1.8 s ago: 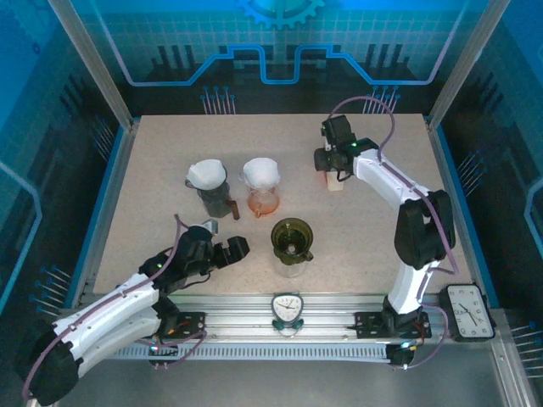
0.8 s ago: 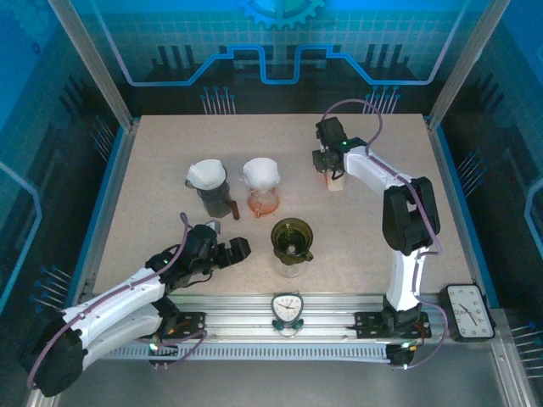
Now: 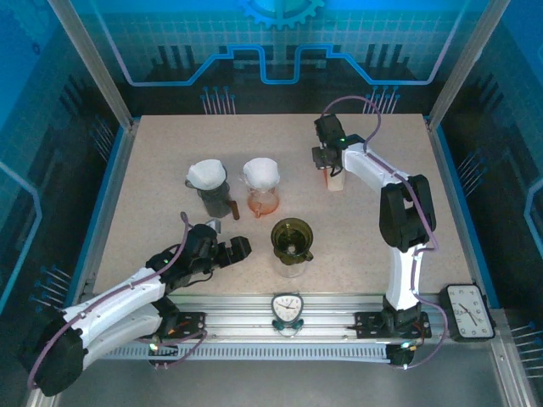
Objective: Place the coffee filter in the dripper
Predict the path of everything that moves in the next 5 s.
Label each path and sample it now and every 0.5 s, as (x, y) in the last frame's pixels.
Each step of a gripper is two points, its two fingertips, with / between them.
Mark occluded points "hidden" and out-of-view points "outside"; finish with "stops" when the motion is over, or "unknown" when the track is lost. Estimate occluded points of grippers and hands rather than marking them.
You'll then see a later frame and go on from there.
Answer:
white paper coffee filter: hidden hidden (327, 167) (330, 178) (327, 207) (313, 229) (304, 233) (298, 235) (293, 236) stops
robot's left gripper: (225, 256)/(248, 247) (225, 256)/(248, 247) (225, 255)/(248, 246) (227, 252)/(249, 243) (228, 251)/(251, 243) (230, 248)/(253, 241) (231, 248)/(253, 242) (232, 248)/(254, 242) (236, 244)/(257, 238) (257, 227)/(272, 227) (263, 232)/(272, 232)
robot's right gripper: (323, 159)/(329, 158) (327, 160)/(328, 160) (328, 160)/(329, 160) (337, 177)/(338, 177) (328, 213)/(328, 212) (311, 222)/(312, 221) (295, 231)/(295, 231) (289, 239)/(289, 238) (284, 240)/(295, 226) (307, 224)/(321, 214) (310, 227)/(313, 225)

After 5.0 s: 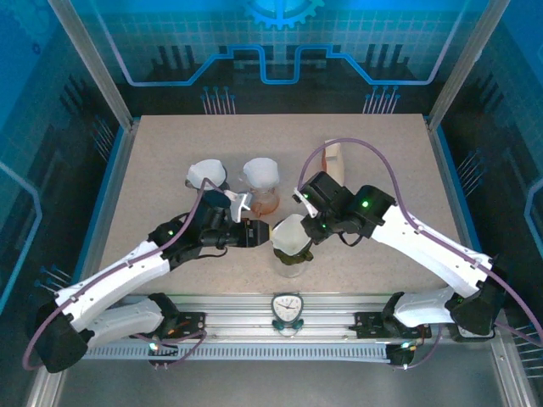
robot's right gripper: (310, 227)/(313, 225) (300, 227)/(319, 215) (292, 232)/(311, 219) (290, 237)/(308, 224) (289, 234)/(310, 220) (291, 230)/(313, 217) (292, 235)/(313, 221) (292, 236)/(313, 222) (291, 235)/(312, 222) (300, 229)/(323, 217) (296, 229)/(319, 216)

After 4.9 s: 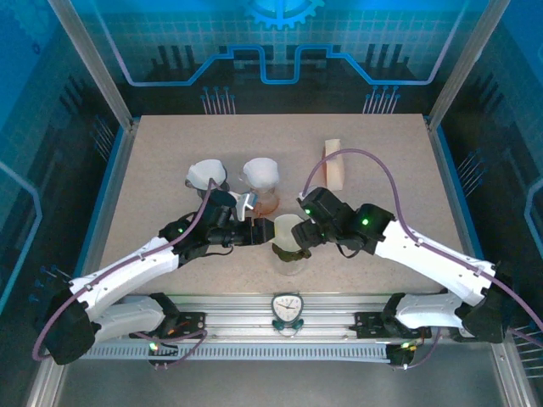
gray carafe with lined dripper: (211, 189) (211, 189) (211, 189) (211, 189) (211, 189) (211, 189) (211, 189) (211, 189) (211, 189) (222, 192) (228, 196)
robot's left gripper: (265, 232)/(276, 231) (265, 232)/(276, 231) (265, 232)/(276, 231) (266, 232)/(276, 231) (260, 227)/(276, 225) (205, 210)/(210, 204) (183, 218)/(185, 212) (191, 199)/(192, 193) (200, 187)/(201, 182) (214, 189)/(215, 185) (219, 198)/(220, 194)
robot's right gripper: (300, 231)/(323, 218) (291, 235)/(313, 220) (291, 236)/(312, 221) (300, 221)/(324, 206) (310, 217)/(336, 204) stops

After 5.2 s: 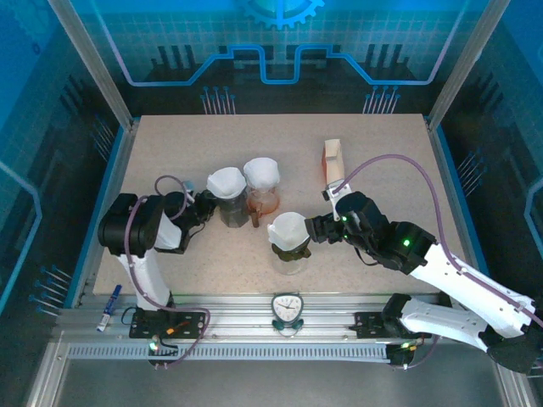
gray carafe with lined dripper: (230, 198) (238, 203) (246, 203) (242, 204) stops
robot's left gripper: (218, 198)/(220, 194) (227, 203)/(229, 199) (225, 201)/(229, 197) (225, 211)/(229, 206) (198, 212)/(209, 199) (155, 196)/(180, 178) (161, 199)/(190, 192) (165, 192)/(194, 187) stops
robot's right gripper: (311, 218)/(337, 207) (310, 219)/(335, 208) (310, 220)/(336, 209) (312, 220)/(337, 209) (315, 218)/(342, 208) (325, 208)/(360, 198) (328, 210)/(362, 201) (329, 205)/(364, 196) (357, 190)/(392, 188) (358, 193)/(388, 192) (355, 191)/(384, 189)

